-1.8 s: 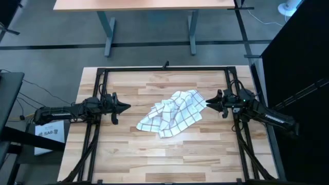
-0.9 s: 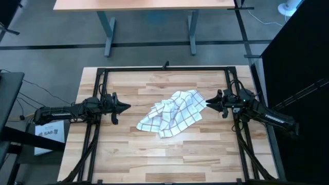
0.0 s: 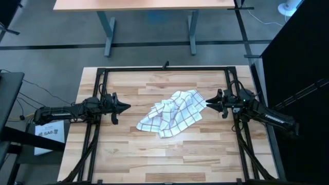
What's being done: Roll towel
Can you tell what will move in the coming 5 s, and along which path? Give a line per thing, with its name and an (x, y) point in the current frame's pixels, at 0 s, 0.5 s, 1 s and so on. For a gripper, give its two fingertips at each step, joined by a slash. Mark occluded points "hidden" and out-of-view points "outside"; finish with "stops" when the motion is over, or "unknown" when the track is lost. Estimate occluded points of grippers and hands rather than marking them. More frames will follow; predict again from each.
white checkered towel: (174, 114) (174, 114) (174, 114) (174, 114) (174, 114) (174, 114) (174, 112) (172, 111) (167, 111) (163, 112) (163, 112)
robot's left gripper: (131, 106)/(131, 106) (128, 96)/(128, 96) (159, 105)/(160, 109) (163, 131)/(163, 134) (166, 135)/(165, 139) (165, 133)/(165, 136) (161, 131)/(160, 134) (161, 126)/(161, 126) (155, 105)/(155, 105) (157, 93)/(157, 93) (158, 89)/(158, 89)
robot's right gripper: (206, 104)/(206, 101) (206, 103)/(206, 100) (206, 103)/(206, 101) (207, 104)/(206, 102) (207, 104)/(206, 102) (206, 105)/(206, 102) (206, 105)/(206, 102) (207, 104)/(206, 101) (200, 101)/(200, 97) (187, 115)/(188, 110) (181, 118)/(182, 113)

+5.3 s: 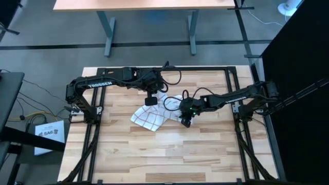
white checkered towel: (163, 112) (166, 108) (169, 105) (175, 101) (179, 96) (180, 94) (181, 94) (181, 93) (180, 92) (175, 88) (170, 80)
robot's left gripper: (158, 89)/(158, 89) (154, 92)/(154, 92) (157, 93)/(157, 93) (163, 95)/(163, 96) (165, 101)/(166, 105) (183, 107)/(183, 111) (189, 108)/(188, 112) (187, 109)/(187, 110) (183, 108)/(183, 108) (164, 96)/(164, 96) (130, 75)/(130, 75)
robot's right gripper: (179, 116)/(180, 114) (187, 87)/(187, 87) (192, 70)/(192, 70) (190, 65)/(190, 65) (194, 55)/(194, 55) (197, 55)/(197, 55) (197, 58)/(197, 58) (198, 59)/(198, 59) (198, 59)/(198, 59) (200, 55)/(200, 55) (210, 37)/(210, 37)

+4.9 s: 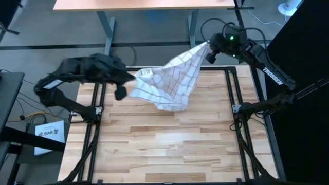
white checkered towel: (171, 82) (168, 70) (159, 63) (161, 71) (163, 80) (166, 98) (160, 104) (162, 113) (163, 121) (166, 127) (168, 128)
robot's left gripper: (135, 78)/(135, 78) (119, 68)/(119, 68) (107, 51)/(107, 51) (105, 56)/(105, 56) (116, 80)/(116, 80) (131, 114)/(131, 114) (147, 149)/(147, 149) (121, 161)/(121, 161) (123, 172)/(123, 173) (124, 128)/(126, 131) (124, 124)/(126, 126)
robot's right gripper: (208, 42)/(208, 42) (216, 27)/(216, 27) (224, 24)/(224, 24) (220, 34)/(220, 34) (219, 55)/(219, 55) (206, 67)/(206, 67) (208, 88)/(208, 88) (218, 109)/(218, 109) (216, 125)/(216, 125) (207, 113)/(208, 110) (203, 120)/(203, 118)

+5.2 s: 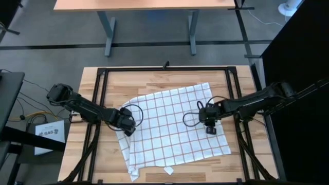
white checkered towel: (168, 128) (167, 130) (169, 132) (172, 134) (173, 134) (173, 133) (172, 131) stops
robot's left gripper: (123, 123)/(125, 125) (117, 119)/(119, 121) (116, 120)/(118, 122) (123, 127)/(125, 129) (127, 141)/(129, 143) (128, 146)/(130, 147) (131, 148)/(132, 150) (131, 148)/(133, 150) (131, 151)/(132, 152) (121, 147)/(122, 149) (127, 157)/(128, 159)
robot's right gripper: (203, 124)/(203, 122) (206, 133)/(206, 131) (209, 134)/(209, 131) (201, 120)/(202, 118) (198, 113)/(199, 111) (193, 99)/(194, 97) (179, 92)/(179, 90) (183, 96)/(184, 93) (201, 116)/(202, 114) (200, 118)/(201, 116) (205, 125)/(206, 122)

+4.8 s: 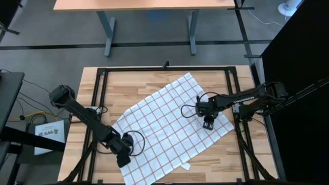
white checkered towel: (170, 129) (170, 129) (166, 124) (160, 124) (159, 124) (159, 124) (159, 124) (159, 124) (160, 123) (160, 123) (157, 124)
robot's left gripper: (124, 155)/(125, 157) (131, 155)/(132, 157) (137, 158)/(138, 160) (144, 160)/(145, 162) (129, 145)/(130, 147) (130, 145)/(130, 147) (153, 105)/(153, 107) (154, 98)/(154, 100) (146, 98)/(146, 100) (143, 94)/(144, 96) (135, 114)/(136, 116)
robot's right gripper: (206, 121)/(207, 119) (202, 121)/(203, 119) (192, 100)/(193, 99) (181, 98)/(182, 97) (189, 119)/(189, 118) (184, 135)/(185, 134) (177, 139)/(177, 137) (178, 138)/(179, 136) (187, 138)/(188, 136) (187, 123)/(187, 121) (189, 108)/(190, 106)

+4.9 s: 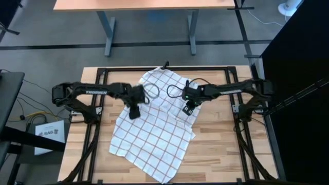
white checkered towel: (157, 124) (158, 124) (162, 123) (162, 123) (162, 123) (162, 123) (163, 125) (167, 126) stops
robot's left gripper: (138, 108)/(138, 110) (138, 128)/(139, 130) (145, 134)/(146, 136) (145, 109)/(146, 111) (143, 89)/(144, 91) (143, 92)/(144, 93) (139, 85)/(140, 87) (142, 83)/(142, 85) (136, 116)/(136, 118) (136, 170)/(135, 175) (136, 174)/(135, 177)
robot's right gripper: (188, 106)/(189, 105) (190, 105)/(191, 104) (194, 94)/(195, 93) (184, 120)/(184, 118) (172, 145)/(173, 143) (177, 150)/(177, 148) (187, 157)/(187, 155) (192, 150)/(192, 148) (199, 160)/(198, 157) (207, 175)/(206, 168) (200, 176)/(200, 170)

